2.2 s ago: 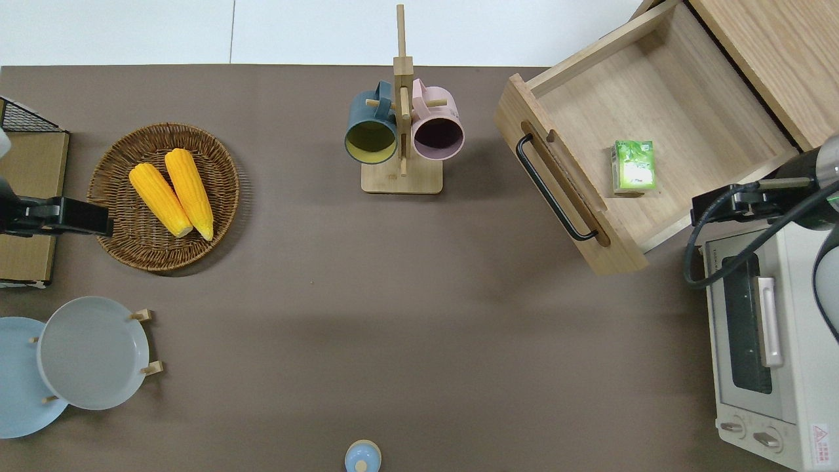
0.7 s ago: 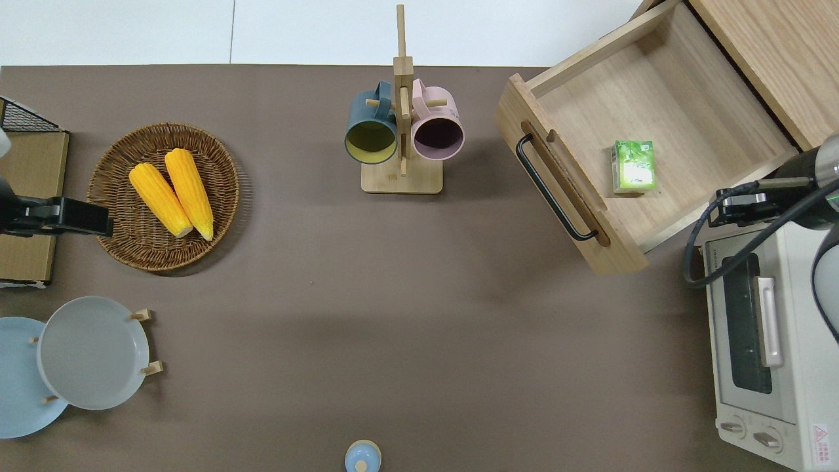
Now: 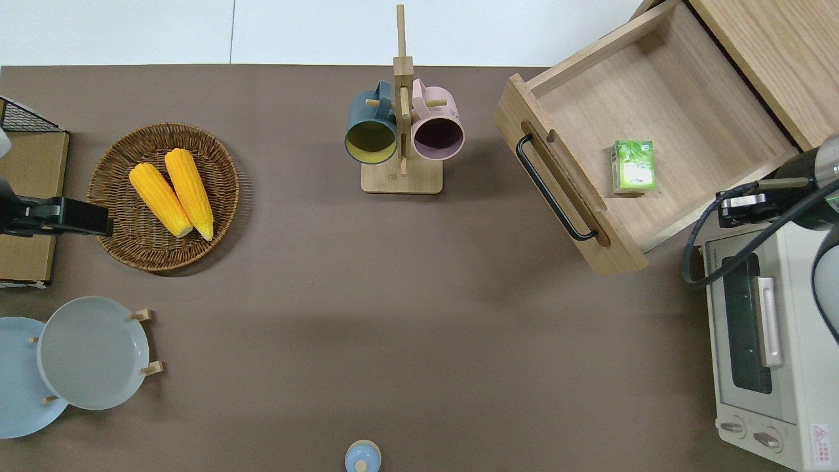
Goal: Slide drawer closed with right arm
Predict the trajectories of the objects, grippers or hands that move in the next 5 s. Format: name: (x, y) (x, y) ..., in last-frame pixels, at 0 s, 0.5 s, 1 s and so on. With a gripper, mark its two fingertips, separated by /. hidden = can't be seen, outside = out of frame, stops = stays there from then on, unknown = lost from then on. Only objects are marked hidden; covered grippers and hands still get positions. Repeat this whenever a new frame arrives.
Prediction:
wooden drawer with black handle: (648, 134) (648, 134) (648, 134) (648, 134) (648, 134) (648, 134) (648, 134) (648, 134) (648, 134) (654, 130) (665, 124)
robot's right gripper: (723, 220)/(723, 220) (727, 231)/(726, 231) (705, 252)/(704, 252) (606, 277)/(605, 277) (532, 261)/(531, 261) (491, 240)/(491, 240) (480, 234)/(479, 234) (481, 233)/(481, 233) (490, 226)/(489, 225) (512, 209)/(512, 209) (516, 195)/(516, 194)

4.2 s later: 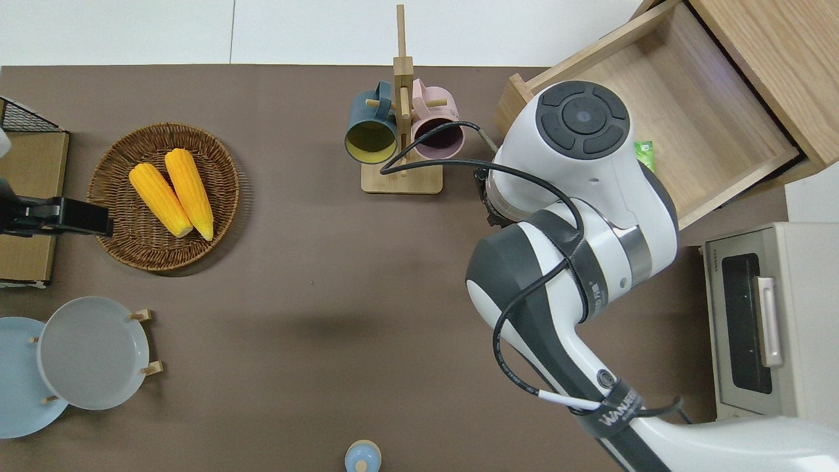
wooden drawer with black handle: (648, 134) (659, 128) (669, 122) (696, 106) (731, 85) (761, 66) (783, 53) (792, 48) stops
robot's right gripper: (496, 220)/(496, 219) (515, 201)/(515, 201) (526, 190)/(526, 190) (560, 180)/(559, 179) (591, 172)/(590, 172) (630, 167)/(630, 166) (666, 162)/(666, 162) (676, 162)/(675, 162) (683, 165)/(683, 165) (683, 165)/(683, 165) (661, 163)/(661, 163)

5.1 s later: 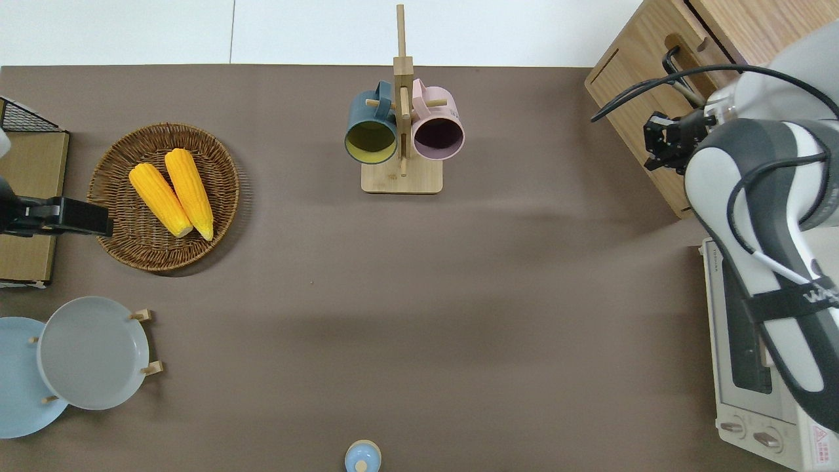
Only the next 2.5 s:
robot's right gripper: (645, 164)/(644, 164) (606, 195)/(605, 195) (665, 211)/(665, 211) (677, 216)/(672, 216) (710, 216)/(656, 215) (731, 216)/(661, 216)

